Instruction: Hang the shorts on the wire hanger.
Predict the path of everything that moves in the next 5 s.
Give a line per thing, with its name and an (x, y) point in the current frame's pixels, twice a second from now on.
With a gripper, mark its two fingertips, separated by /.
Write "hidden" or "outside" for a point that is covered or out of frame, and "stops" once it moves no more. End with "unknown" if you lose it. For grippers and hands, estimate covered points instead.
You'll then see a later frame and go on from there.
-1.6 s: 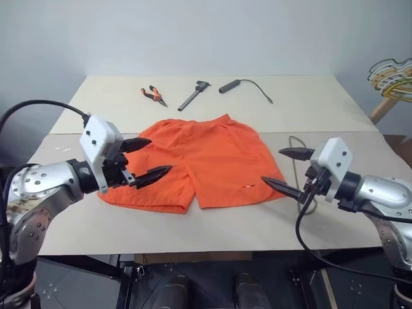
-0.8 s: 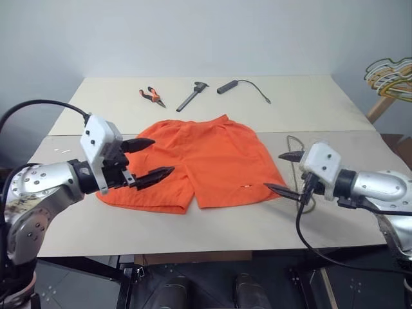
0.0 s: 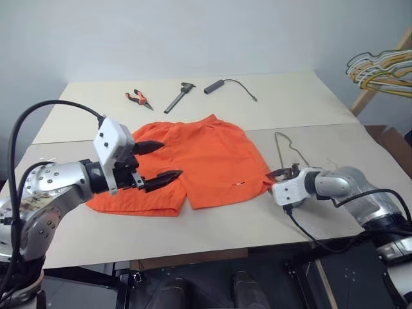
orange shorts: (184, 166) (171, 171) (158, 175) (156, 177) (151, 180) (145, 182) (137, 182) (133, 176) (138, 182) (138, 183) (130, 183)
olive green wire hanger: (297, 167) (294, 167) (292, 167) (289, 166) (284, 165) (280, 164) (278, 164) (285, 164) stops
left gripper: (165, 144)/(183, 171) (164, 141)/(181, 168) (163, 138)/(179, 165) (181, 160)/(193, 183) (198, 186)/(207, 202) (204, 207)/(210, 217) (180, 215)/(182, 218) (151, 203)/(152, 205) (184, 193)/(190, 217) (191, 217)/(197, 221) (175, 212)/(176, 214)
right gripper: (267, 175)/(268, 189) (224, 188)/(224, 197) (181, 201)/(180, 206) (211, 195)/(212, 217) (235, 194)/(237, 223) (253, 193)/(256, 227) (256, 193)/(259, 227) (254, 192)/(256, 227) (253, 193)/(255, 227) (252, 194)/(254, 229) (235, 183)/(237, 215)

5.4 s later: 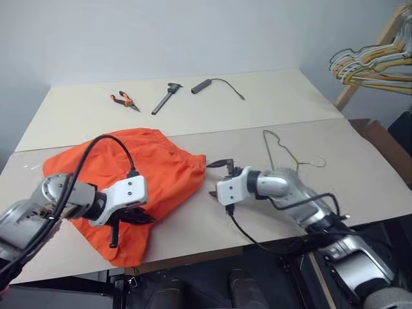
orange shorts: (122, 187) (120, 189) (120, 187) (155, 176) (174, 175) (176, 186) (178, 197) (178, 204) (177, 204) (176, 205) (159, 211)
olive green wire hanger: (286, 164) (288, 165) (288, 165) (280, 163) (274, 162) (276, 163) (278, 164) (278, 163) (281, 155) (290, 120) (245, 133)
left gripper: (154, 219)/(156, 221) (151, 225)/(151, 227) (151, 220)/(151, 221) (157, 199)/(158, 201) (156, 193)/(157, 198) (160, 186)/(159, 202) (163, 178)/(162, 207) (173, 159)/(177, 193) (182, 150)/(187, 185) (189, 136)/(198, 167) (197, 125)/(206, 147)
right gripper: (206, 166)/(209, 192) (194, 164)/(198, 169) (197, 157)/(198, 159) (228, 166)/(229, 168) (246, 177)/(246, 181) (265, 178)/(260, 191) (284, 179)/(275, 201) (298, 176)/(284, 196) (292, 177)/(286, 187) (297, 167)/(296, 169) (284, 133)/(283, 136)

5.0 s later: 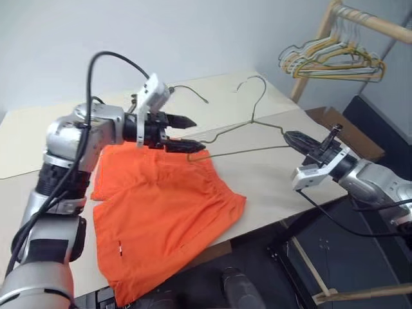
orange shorts: (159, 211) (149, 217) (148, 217) (163, 211) (181, 204) (187, 202) (186, 202) (185, 202) stops
olive green wire hanger: (245, 133) (240, 124) (234, 127) (222, 138) (215, 146) (227, 153) (258, 163) (288, 173) (298, 179) (292, 182) (285, 185)
left gripper: (197, 125)/(206, 147) (203, 146)/(207, 158) (201, 152)/(202, 154) (186, 162)/(187, 164) (176, 170)/(177, 173) (174, 169)/(176, 176) (173, 160)/(177, 179) (173, 152)/(177, 181) (173, 151)/(178, 186) (172, 155)/(176, 191) (170, 159)/(174, 196)
right gripper: (284, 133)/(283, 136) (281, 122)/(281, 124) (278, 124)/(274, 134) (264, 132)/(261, 152) (249, 139)/(250, 165) (253, 154)/(255, 174) (277, 176)/(277, 189) (301, 199)/(300, 204) (306, 212)/(305, 214) (301, 215)/(300, 217) (296, 219)/(295, 221)

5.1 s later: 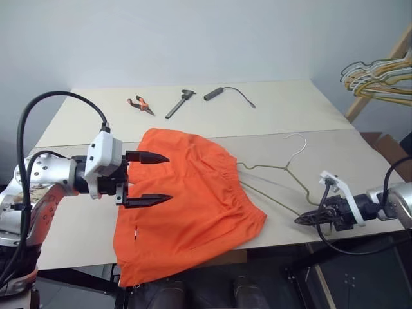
orange shorts: (182, 205) (180, 203) (179, 202) (177, 201) (176, 200) (176, 200) (172, 202) (171, 201) (174, 198) (176, 180) (166, 187)
olive green wire hanger: (283, 185) (278, 183) (278, 183) (279, 183) (275, 182) (258, 177) (241, 171) (234, 164) (230, 156) (209, 121) (189, 134)
left gripper: (170, 160)/(173, 197) (172, 158)/(177, 195) (171, 158)/(176, 195) (170, 159)/(175, 196) (170, 159)/(174, 197) (169, 162)/(173, 199) (170, 166)/(173, 204) (168, 167)/(172, 205) (167, 167)/(171, 205) (150, 108)/(156, 149) (151, 113)/(146, 147)
right gripper: (295, 220)/(294, 221) (290, 216)/(289, 218) (289, 215)/(289, 218) (288, 214)/(288, 217) (284, 212)/(285, 216) (268, 206)/(269, 209) (253, 199)/(254, 202) (245, 189)/(246, 192) (239, 180)/(239, 183) (234, 153)/(234, 155) (222, 159)/(222, 162)

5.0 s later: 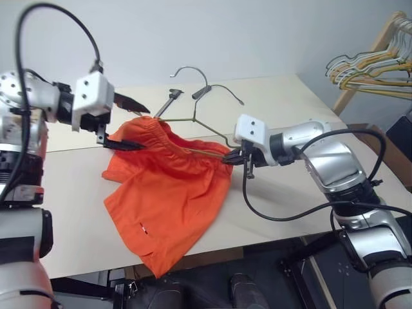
orange shorts: (166, 187) (163, 190) (162, 193) (160, 194) (158, 194) (159, 195) (161, 198) (164, 201) (165, 202) (167, 204) (169, 205)
olive green wire hanger: (189, 134) (186, 135) (183, 136) (179, 135) (177, 130) (177, 133) (172, 136) (167, 145) (167, 146) (166, 150) (169, 162)
left gripper: (151, 113)/(146, 147) (148, 130)/(145, 154) (146, 142)/(145, 153) (142, 152)/(143, 154) (141, 152)/(142, 155) (139, 154)/(140, 157) (138, 157)/(139, 160) (134, 161)/(135, 164) (134, 165)/(135, 167) (134, 171)/(135, 173) (134, 178)/(134, 180)
right gripper: (222, 159)/(222, 162) (233, 155)/(230, 162) (246, 149)/(242, 161) (259, 147)/(250, 164) (235, 159)/(224, 171) (218, 160)/(214, 164) (223, 164)/(221, 166) (229, 165)/(229, 167) (232, 167)/(232, 169) (234, 169)/(233, 171) (237, 170)/(236, 172)

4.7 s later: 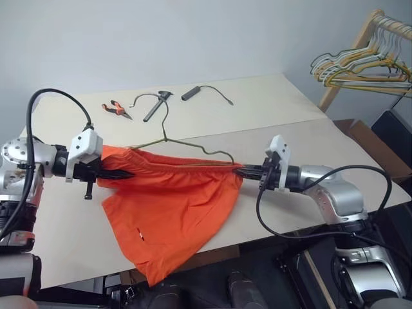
orange shorts: (167, 204) (169, 205) (168, 207) (167, 208) (167, 209) (165, 210) (166, 209) (168, 208) (170, 208) (168, 208) (176, 207)
olive green wire hanger: (166, 152) (171, 168) (175, 168) (178, 168) (180, 167) (178, 167) (182, 167) (187, 170) (191, 174) (187, 178) (194, 174)
left gripper: (134, 174)/(135, 176) (133, 181)/(134, 183) (138, 179)/(139, 181) (144, 177)/(145, 179) (146, 176)/(147, 179) (134, 158)/(144, 178) (123, 162)/(132, 179) (117, 167)/(121, 177) (115, 169)/(116, 172) (111, 166)/(113, 169) (112, 167)/(114, 170)
right gripper: (234, 170)/(234, 172) (239, 171)/(238, 173) (219, 160)/(215, 169) (198, 149)/(193, 166) (183, 153)/(180, 161) (180, 158)/(178, 161) (184, 158)/(182, 161) (189, 161)/(188, 164) (195, 166)/(194, 169) (190, 170)/(189, 173) (199, 167)/(198, 169)

